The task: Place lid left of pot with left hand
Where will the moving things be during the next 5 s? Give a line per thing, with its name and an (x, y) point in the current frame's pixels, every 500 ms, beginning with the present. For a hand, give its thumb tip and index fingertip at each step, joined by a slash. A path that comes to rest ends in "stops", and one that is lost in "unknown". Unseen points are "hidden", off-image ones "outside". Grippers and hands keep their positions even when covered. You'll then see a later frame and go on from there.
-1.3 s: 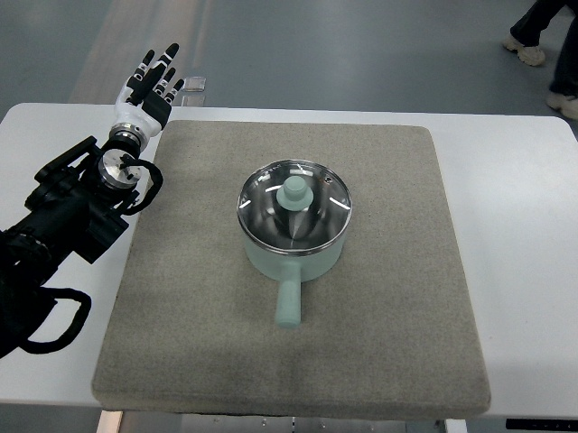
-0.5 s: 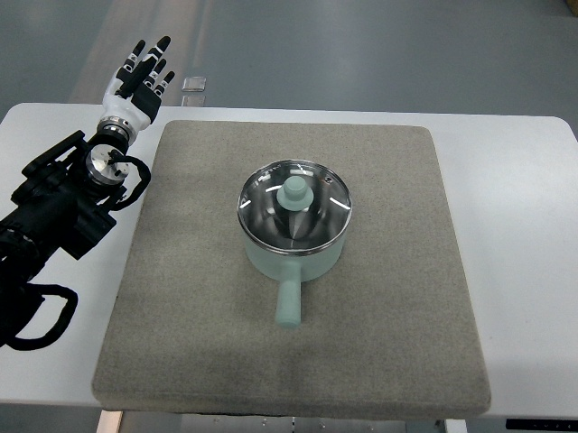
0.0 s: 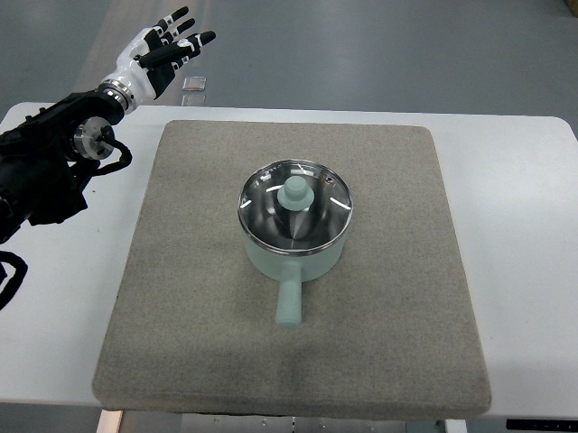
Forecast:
black and white robot hand: (213, 35)/(186, 9) (233, 77)/(233, 41) (253, 120)/(279, 73) (273, 162)/(325, 105) (266, 175)/(328, 131) (260, 188)/(331, 157) (254, 200)/(334, 182) (251, 200)/(332, 182) (248, 203)/(328, 186) (259, 202)/(325, 190) (271, 200)/(323, 192)

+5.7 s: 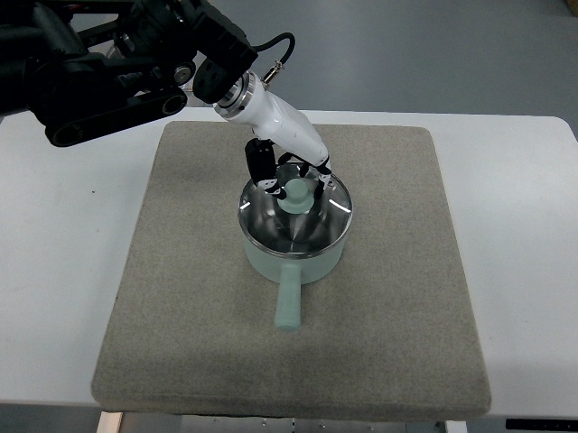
glass lid with mint green knob: (295, 209) (294, 208) (295, 209) (295, 207) (295, 200) (299, 198) (277, 174) (210, 140) (186, 160) (185, 171) (185, 182)
black and white robot hand: (283, 197)/(317, 197) (282, 195)/(314, 196) (283, 194)/(310, 195) (283, 191)/(310, 192) (284, 183)/(311, 184) (289, 181)/(315, 181) (266, 157)/(292, 155) (198, 125)/(223, 118) (174, 145)/(198, 139) (173, 158)/(195, 151) (173, 170)/(193, 162)

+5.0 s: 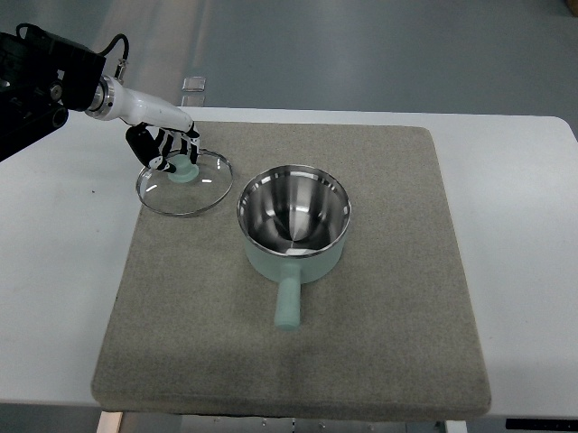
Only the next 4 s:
black and white robot hand: (173, 170)/(193, 162) (180, 176)/(199, 168) (179, 177)/(204, 165) (177, 170)/(219, 140) (180, 123)/(215, 74) (170, 46)/(135, 11) (147, 21)/(98, 0) (140, 21)/(101, 10) (168, 45)/(135, 37)

